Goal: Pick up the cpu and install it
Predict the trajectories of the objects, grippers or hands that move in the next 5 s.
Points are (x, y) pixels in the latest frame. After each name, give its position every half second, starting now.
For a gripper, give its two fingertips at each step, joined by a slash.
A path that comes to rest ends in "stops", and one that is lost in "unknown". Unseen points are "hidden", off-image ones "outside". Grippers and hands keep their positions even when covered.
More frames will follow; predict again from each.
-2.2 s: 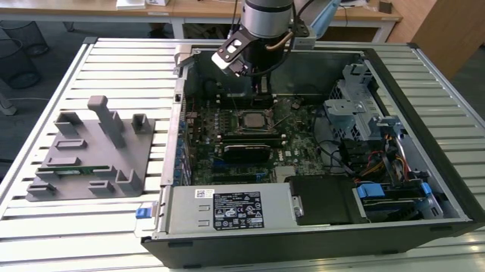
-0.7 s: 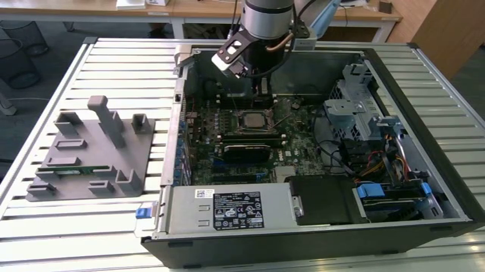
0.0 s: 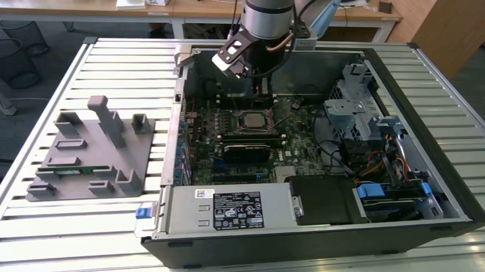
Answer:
gripper: (257, 110)/(257, 110) (257, 110)/(257, 110) (257, 107)/(257, 107) (257, 108)/(257, 108) (258, 110)/(258, 109) (265, 109)/(265, 109) (269, 108)/(269, 108) (269, 106)/(269, 105) (273, 105)/(273, 105) (279, 105)/(279, 105) (284, 105)/(284, 105)

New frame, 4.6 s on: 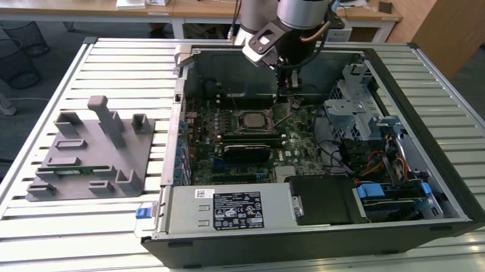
gripper: (280, 105)/(280, 105) (284, 105)/(284, 105) (286, 106)/(286, 106) (286, 107)/(286, 107) (287, 107)/(287, 107) (290, 107)/(290, 106) (293, 106)/(293, 106) (295, 106)/(295, 106) (297, 107)/(297, 107) stops

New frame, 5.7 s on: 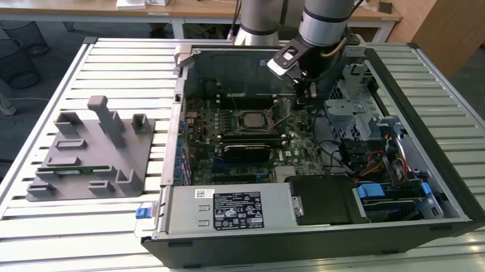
metal CPU socket load plate: (280, 116) (279, 115) (278, 113) (276, 113) (276, 113) (275, 112) (274, 112) (272, 111) (270, 111) (267, 112) (257, 118)
gripper: (297, 112)/(297, 112) (294, 112)/(293, 112) (289, 112)/(289, 112) (286, 112)/(286, 112) (286, 112)/(286, 112) (285, 112)/(285, 112) (283, 112)/(283, 112) (281, 112)/(281, 112) (278, 112)/(278, 112) stops

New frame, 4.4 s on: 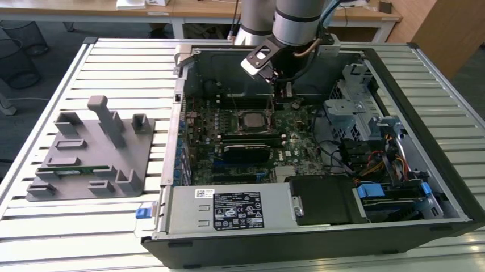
metal CPU socket load plate: (269, 111) (259, 117) (255, 119) stops
gripper: (277, 112)/(277, 112) (275, 112)/(275, 112) (273, 113)/(273, 112) (265, 114)/(265, 113) (253, 116)/(253, 116) (246, 118)/(246, 118) (245, 120)/(245, 120) (245, 122)/(245, 122) stops

